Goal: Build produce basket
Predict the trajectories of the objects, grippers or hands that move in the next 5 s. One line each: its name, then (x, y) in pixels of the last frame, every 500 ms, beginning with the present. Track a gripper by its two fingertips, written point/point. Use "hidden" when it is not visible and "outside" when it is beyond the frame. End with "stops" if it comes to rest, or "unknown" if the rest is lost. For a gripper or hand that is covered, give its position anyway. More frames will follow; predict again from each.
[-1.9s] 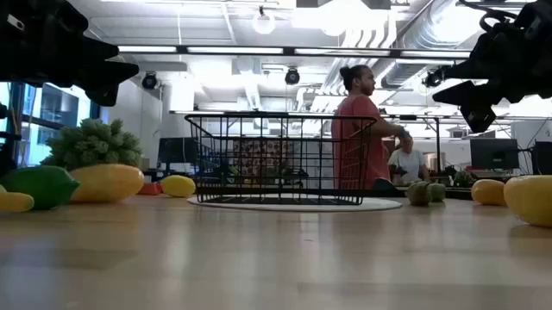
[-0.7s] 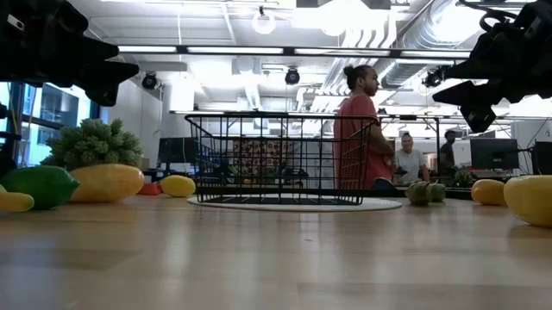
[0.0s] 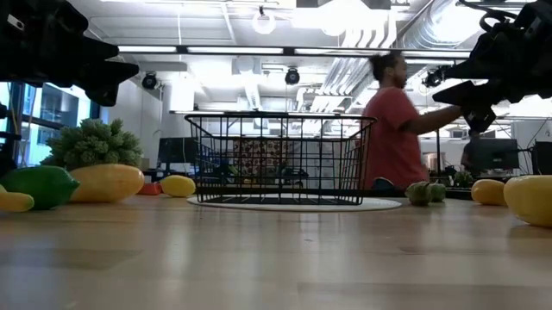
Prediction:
robot's left gripper: (136, 69)/(117, 52) (136, 69)/(117, 52) (136, 68)/(117, 52) (136, 69)/(117, 52) (136, 67)/(117, 50) (136, 67)/(117, 50) (140, 51)/(123, 31) (124, 2)/outside outside outside outside
robot's right gripper: (442, 79)/(433, 99) (442, 79)/(433, 99) (442, 80)/(433, 99) (437, 72)/(430, 95) (435, 10)/(428, 33) (404, 25)/(405, 41) (391, 34)/(395, 48) (388, 26)/(392, 41) (387, 15)/(390, 31) (387, 15)/(389, 32) (405, 93)/(420, 99)

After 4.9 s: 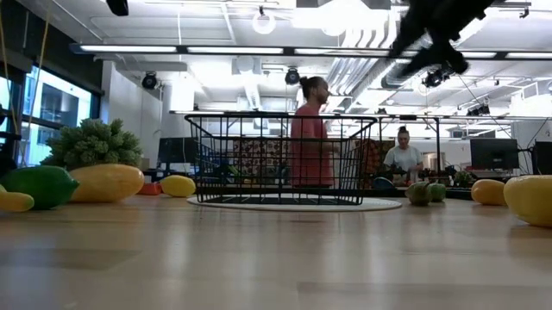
red chili pepper with green stem: (419, 194) (419, 194) (419, 194) (419, 194) (423, 194) (417, 166) (395, 97) (374, 28) (368, 2) (366, 5) (346, 45)
robot's right gripper: (388, 71)/(400, 83) (423, 137)/(442, 139) (416, 172)/(443, 180) (402, 189)/(428, 198) (406, 196)/(429, 203) (406, 182)/(421, 186) (368, 58)/(375, 68) outside/(351, 7) outside/(358, 3) outside/(359, 1) (315, 30)/(323, 41)

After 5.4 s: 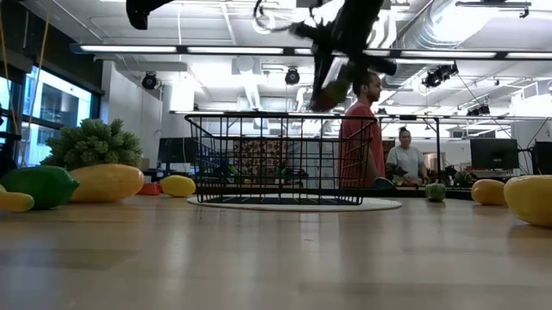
red chili pepper with green stem: (330, 95) (327, 141) (319, 151) (310, 151) (300, 150) (290, 148) (280, 146) (277, 166) (277, 173) (277, 180) (277, 189)
robot's right gripper: (317, 98)/(330, 103) (315, 149)/(329, 151) (309, 152)/(323, 155) (283, 130)/(296, 135) (299, 156)/(313, 158) (275, 132)/(284, 136) (284, 134)/(279, 134) (282, 166)/(280, 166) (282, 169)/(281, 170) (284, 171)/(284, 169) (281, 155)/(279, 153)

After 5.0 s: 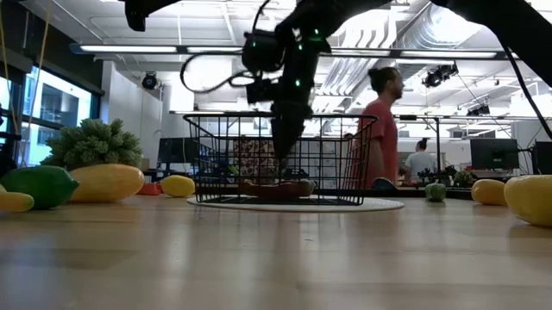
robot's right gripper: (281, 155)/(279, 153) (303, 86)/(303, 92) (337, 32)/(342, 49) (352, 3)/(353, 24) (351, 2)/(353, 23) (351, 2)/(353, 24) (351, 4)/(353, 26) stops

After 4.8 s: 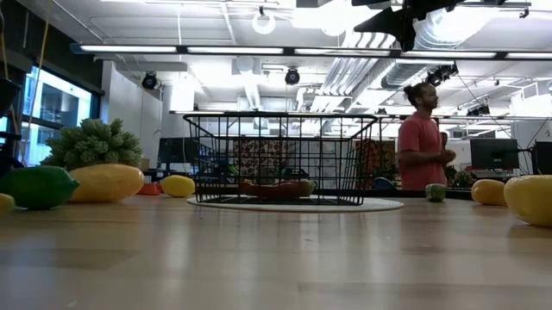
yellow banana: (3, 203) (1, 176) (98, 23) (205, 1) (248, 3) (251, 9) (273, 54) (289, 96) (282, 123) (274, 150) (269, 172)
robot's left gripper: outside outside (126, 39)/(131, 25) outside outside outside (281, 28)/(285, 19) (298, 116)/(299, 116) (295, 157)/(295, 159) (284, 165)/(284, 167) (279, 169)/(279, 172)
robot's right gripper: (352, 6)/(354, 29) (352, 6)/(354, 29) (352, 7)/(354, 29) (351, 2)/(353, 25) outside/(352, 20) stops

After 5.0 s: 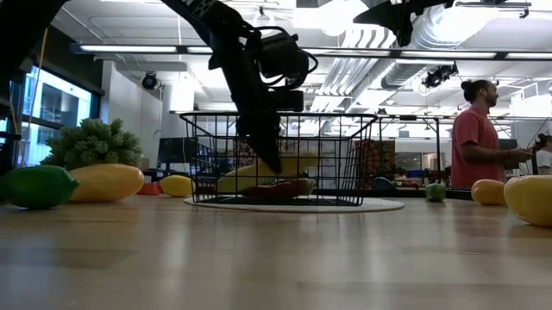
yellow banana: (269, 171) (271, 181) (271, 181) (270, 185) (270, 189) stops
robot's left gripper: (279, 169)/(279, 172) (282, 156)/(283, 158) (277, 161)/(277, 162) (286, 163)/(286, 163) (282, 169)/(282, 169) (298, 51)/(298, 51) outside outside outside outside outside
robot's right gripper: outside/(352, 20) outside/(352, 20) outside/(352, 21) outside/(352, 21) (350, 0)/(352, 23) outside/(352, 21) outside/(351, 18) outside/(351, 16) outside/(351, 16) outside/(351, 17) (355, 11)/(366, 28)

